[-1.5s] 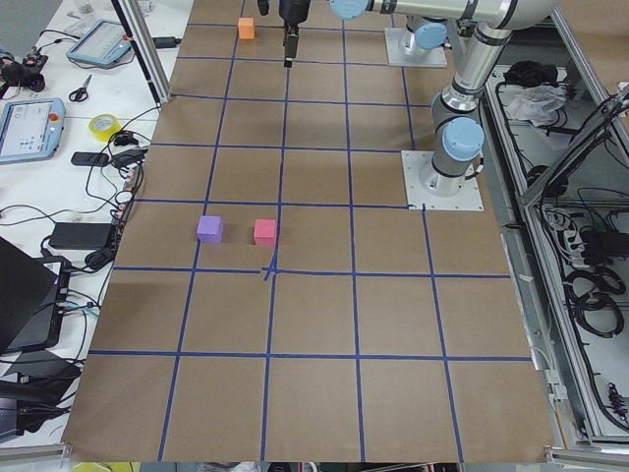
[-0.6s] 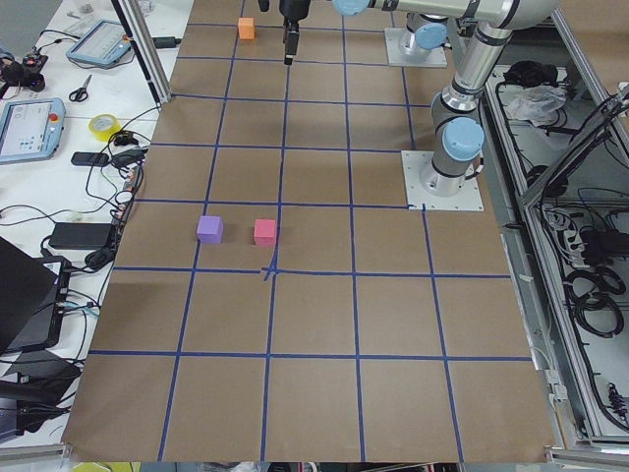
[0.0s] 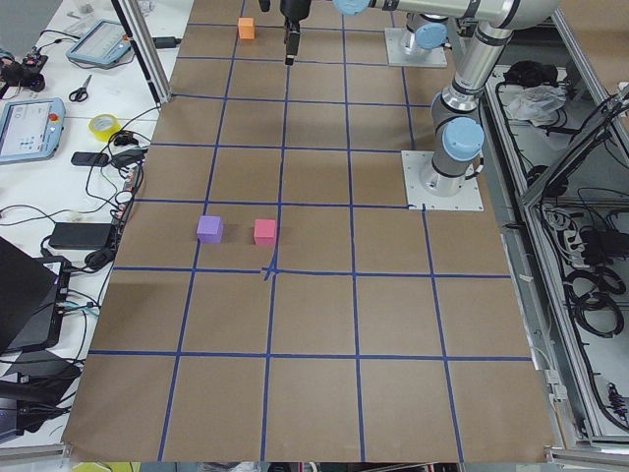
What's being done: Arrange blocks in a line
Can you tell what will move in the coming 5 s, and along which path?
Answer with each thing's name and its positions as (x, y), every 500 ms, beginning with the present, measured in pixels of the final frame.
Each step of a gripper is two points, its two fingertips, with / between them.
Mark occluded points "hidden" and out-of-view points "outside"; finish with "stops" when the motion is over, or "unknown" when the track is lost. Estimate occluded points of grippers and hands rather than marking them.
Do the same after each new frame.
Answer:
robot's right gripper: outside outside outside outside outside (257, 9)/outside (246, 28)/(248, 17) (245, 36)/(247, 25) (246, 41)/(247, 30) (245, 38)/(246, 31) (241, 33)/(242, 26)

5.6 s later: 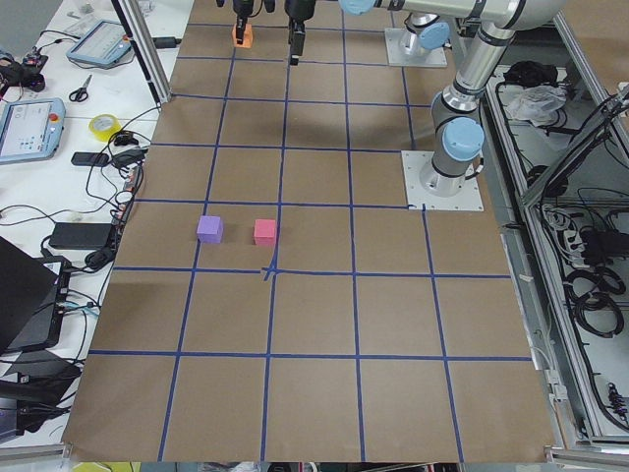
orange block: (242, 36) (246, 62) (251, 86) (254, 96) (255, 100) stops
robot's left gripper: (293, 66)/(291, 47) (293, 66)/(291, 47) (293, 66)/(291, 47) (293, 66)/(291, 47) (293, 66)/(291, 47) (291, 68)/(289, 48) (287, 92)/(283, 73) (285, 109)/(281, 90) (276, 120)/(272, 102) (251, 103)/(249, 85) (248, 102)/(248, 85)
robot's right gripper: (242, 47)/(244, 39) (247, 74)/(250, 65) (251, 98)/(252, 89) (254, 110)/(255, 100) (254, 109)/(256, 94) (254, 92)/(256, 77) (254, 40)/(257, 25) outside outside stops

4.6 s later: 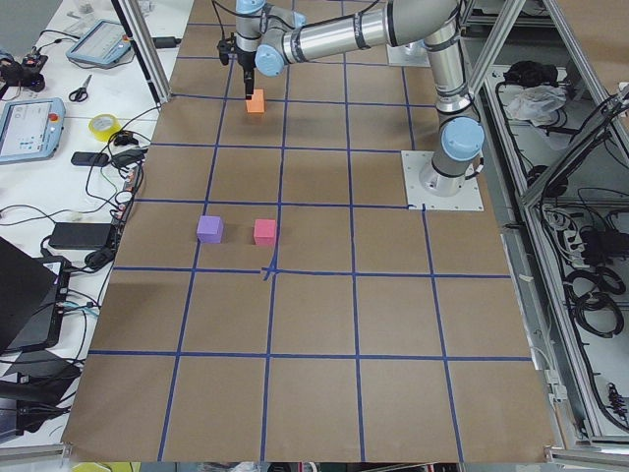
orange block: (255, 101) (255, 101) (255, 101) (255, 101) (255, 101) (254, 99) (247, 115) (235, 155) (234, 177) (233, 198) (232, 220)
robot's left gripper: (249, 100)/(247, 83) (249, 102)/(249, 86) (252, 105)/(252, 88) (256, 108)/(256, 92) (257, 109)/(258, 95) (256, 107)/(257, 98) (249, 118)/(250, 109) (237, 163)/(239, 152) (241, 215)/(243, 202) (236, 229)/(238, 215) (234, 229)/(236, 215)

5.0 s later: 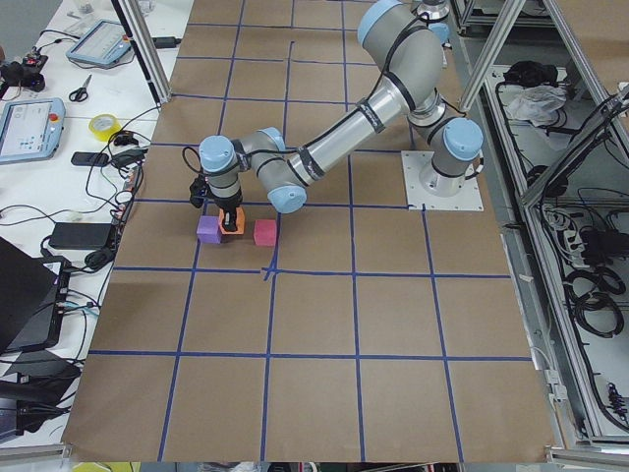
robot's left gripper: (234, 229)/(236, 215) (235, 232)/(237, 218) (237, 234)/(239, 220) (237, 234)/(239, 220) (234, 236)/(237, 223) (234, 237)/(237, 223) (234, 239)/(238, 225) (235, 242)/(238, 228) (236, 241)/(238, 227) (235, 246)/(239, 222) (235, 238)/(239, 213)

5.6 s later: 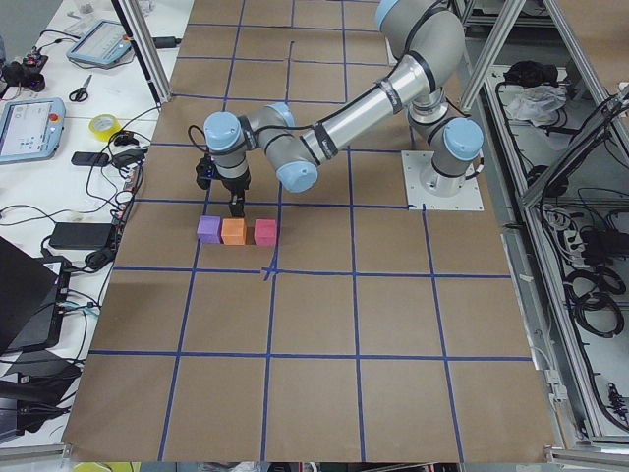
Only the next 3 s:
robot's left gripper: (242, 214)/(245, 189) (269, 167)/(269, 141) (298, 134)/(296, 109) (297, 106)/(293, 84) (290, 75)/(289, 55) (295, 69)/(294, 49) (295, 68)/(295, 49)

